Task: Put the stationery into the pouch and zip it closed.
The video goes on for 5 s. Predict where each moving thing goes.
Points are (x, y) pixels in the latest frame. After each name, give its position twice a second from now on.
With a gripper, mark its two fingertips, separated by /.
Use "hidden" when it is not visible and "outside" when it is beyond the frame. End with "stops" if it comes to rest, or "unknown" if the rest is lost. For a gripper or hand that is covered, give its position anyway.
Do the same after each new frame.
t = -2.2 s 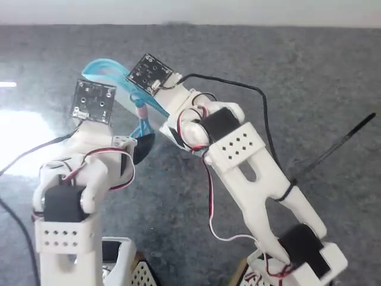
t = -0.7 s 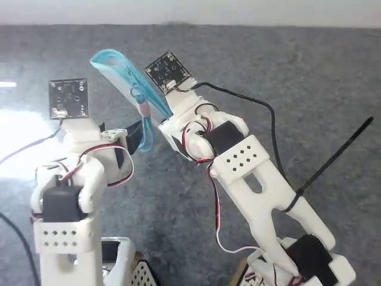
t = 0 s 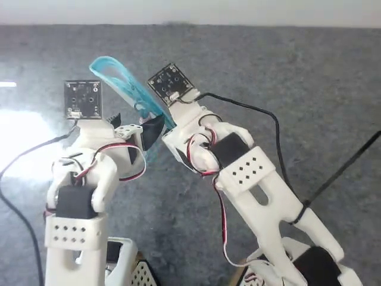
translucent blue zip pouch: (143, 116) (137, 115) (122, 111) (108, 102) (104, 95) (112, 87) (105, 93) (97, 85) (88, 76) (85, 86) (95, 92)
left gripper: (120, 114)/(163, 116) (120, 116)/(145, 115) (115, 120)/(126, 117) (105, 96)/(116, 92) (97, 66)/(106, 61) (96, 59)/(104, 54) (85, 61)/(93, 56) (73, 58)/(81, 53) (62, 54)/(70, 49) (80, 56)/(88, 51) (115, 58)/(123, 53)
right gripper: (169, 129)/(176, 123) (165, 131)/(172, 125) (160, 131)/(168, 124) (165, 132)/(175, 125) (171, 133)/(183, 127) (153, 131)/(166, 122) (145, 141)/(166, 120) (152, 139)/(177, 120) (159, 138)/(188, 120) (161, 138)/(193, 120) (161, 139)/(192, 121)

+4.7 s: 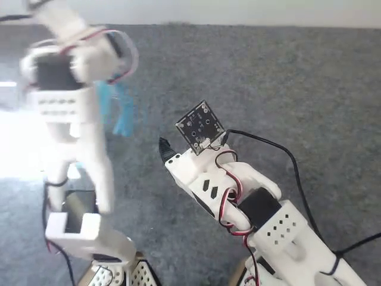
translucent blue zip pouch: (85, 95) (101, 90) (91, 87) (84, 87) (80, 89) (80, 88) (86, 86) (93, 84) (94, 86) (90, 86) (85, 85)
left gripper: (95, 58)/(104, 54) (128, 57)/(135, 53) (111, 51)/(119, 47) (100, 51)/(108, 48) (88, 54)/(96, 53) (81, 60)/(90, 59) (79, 69)/(88, 68) (77, 74)/(86, 74) (75, 75)/(84, 75) (68, 77)/(77, 77) (61, 79)/(70, 79)
right gripper: (161, 138)/(193, 120) (161, 140)/(192, 121) (144, 137)/(174, 117) (141, 111)/(171, 97) (133, 107)/(159, 93) (127, 102)/(151, 87) (133, 87)/(158, 75) (140, 75)/(163, 66) (135, 82)/(152, 72) (128, 100)/(140, 88) (122, 98)/(133, 88)

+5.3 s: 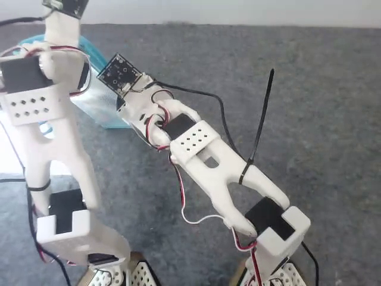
translucent blue zip pouch: (82, 84) (77, 83) (82, 83) (86, 83) (92, 85) (98, 90) (105, 94) (106, 95) (100, 90) (101, 87) (95, 84)
left gripper: (57, 80)/(65, 81) (55, 80)/(64, 82) (54, 81)/(63, 83) (53, 82)/(62, 83) (55, 85)/(64, 87) (63, 92)/(72, 94) (71, 99)/(79, 102) (73, 100)/(81, 103) (61, 96)/(69, 99) (60, 91)/(68, 94) (52, 90)/(60, 92)
right gripper: (119, 97)/(129, 88) (116, 91)/(126, 83) (128, 98)/(137, 90) (139, 105)/(148, 97) (146, 111)/(156, 100) (145, 115)/(160, 100) (144, 119)/(164, 99) (130, 131)/(167, 94) (119, 123)/(156, 88) (117, 119)/(155, 87) (106, 122)/(144, 90)

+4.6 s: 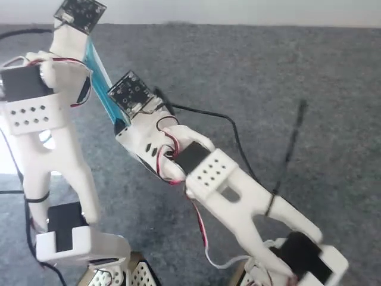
translucent blue zip pouch: (102, 86) (93, 83) (92, 83) (97, 84) (106, 88) (127, 105) (147, 122) (151, 127) (150, 130) (151, 132) (156, 131)
left gripper: (60, 89)/(68, 92) (50, 90)/(58, 92) (49, 89)/(57, 92) (48, 89)/(57, 91) (49, 91)/(57, 91) (53, 97)/(62, 98) (57, 104)/(66, 105) (61, 106)/(69, 107) (64, 107)/(73, 109) (67, 108)/(76, 109) (69, 107)/(81, 108)
right gripper: (117, 119)/(155, 88) (103, 123)/(142, 90) (101, 122)/(136, 90) (107, 108)/(128, 89) (116, 98)/(123, 90) (130, 109)/(137, 102) (145, 120)/(151, 113) (146, 125)/(152, 118) (144, 128)/(149, 121) (142, 129)/(148, 123) (146, 127)/(151, 120)

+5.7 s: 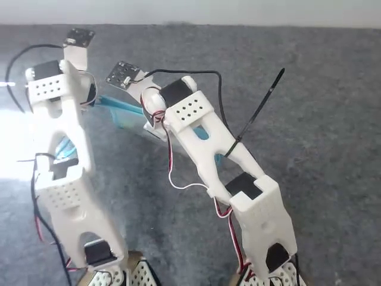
translucent blue zip pouch: (162, 130) (162, 128) (162, 126) (162, 125) (168, 124) (193, 122) (204, 133) (208, 140) (210, 145) (212, 142) (216, 138)
left gripper: (73, 104)/(87, 105) (73, 100)/(88, 102) (73, 96)/(89, 99) (73, 92)/(93, 96) (70, 95)/(99, 102) (63, 117)/(93, 132) (81, 131)/(106, 144) (106, 125)/(125, 138) (127, 121)/(141, 133) (131, 122)/(138, 130) (131, 121)/(137, 126)
right gripper: (151, 123)/(156, 116) (152, 121)/(157, 114) (154, 119)/(159, 112) (155, 118)/(160, 111) (160, 117)/(166, 111) (187, 113)/(193, 107) (200, 125)/(205, 119) (206, 133)/(211, 126) (211, 139)/(216, 132) (213, 135)/(218, 128) (215, 128)/(220, 121)

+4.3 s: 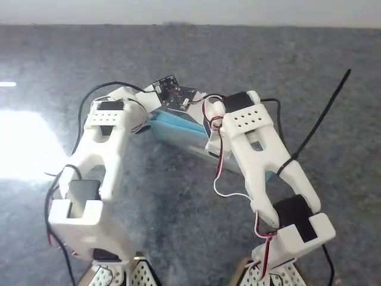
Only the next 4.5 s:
translucent blue zip pouch: (210, 145) (215, 139) (217, 138) (218, 138) (219, 138) (223, 133) (227, 129) (229, 127) stops
left gripper: (131, 122)/(139, 132) (131, 122)/(137, 127) (132, 119)/(138, 124) (133, 115)/(139, 120) (134, 112)/(140, 117) (131, 110)/(138, 115) (128, 109)/(134, 114) (125, 107)/(132, 112) (133, 99)/(148, 105) (151, 97)/(165, 102)
right gripper: (211, 138)/(216, 132) (216, 131)/(220, 124) (212, 125)/(217, 119) (205, 119)/(211, 114) (198, 114)/(205, 109) (199, 103)/(206, 98) (206, 96)/(213, 91) (215, 93)/(222, 90) (220, 96)/(228, 92) (220, 101)/(230, 97)

